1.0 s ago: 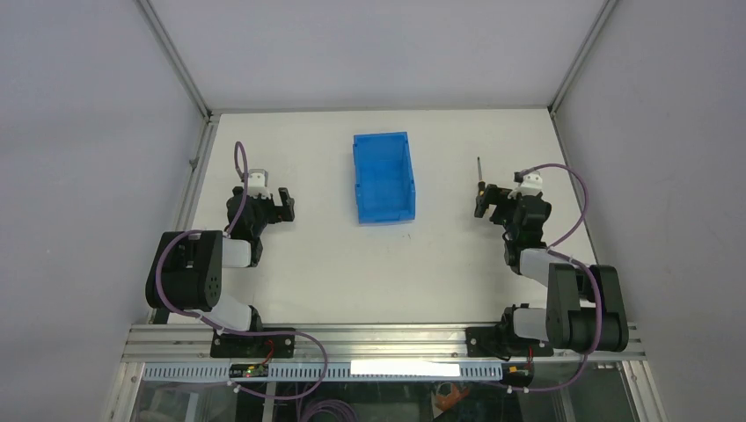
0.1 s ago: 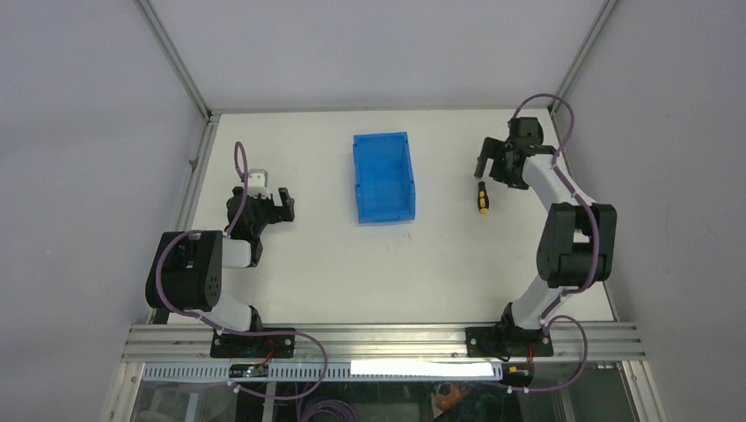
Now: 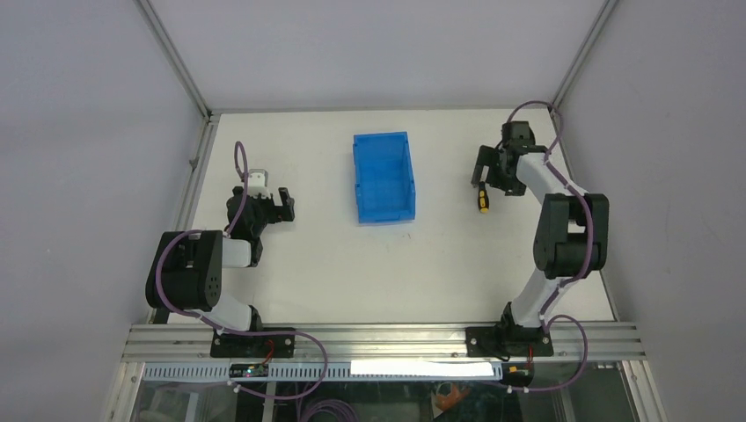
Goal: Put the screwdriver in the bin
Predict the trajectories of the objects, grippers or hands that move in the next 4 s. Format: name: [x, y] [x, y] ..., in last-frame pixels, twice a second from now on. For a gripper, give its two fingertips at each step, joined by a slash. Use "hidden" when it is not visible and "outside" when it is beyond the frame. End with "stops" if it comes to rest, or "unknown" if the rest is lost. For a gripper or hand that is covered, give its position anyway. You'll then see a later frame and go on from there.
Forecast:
screwdriver with black and yellow handle: [481, 188] [485, 183] [495, 165] [448, 148] [395, 158] [385, 177] hidden [382, 190] [382, 190]
robot's right gripper: [475, 185]/[504, 192] [484, 203]/[488, 204] [491, 180]/[499, 182] [443, 159]/[452, 159] [387, 174]/[396, 173] [383, 202]/[391, 201] [381, 209]/[393, 207] [368, 178]/[394, 174] [444, 149]/[480, 151]

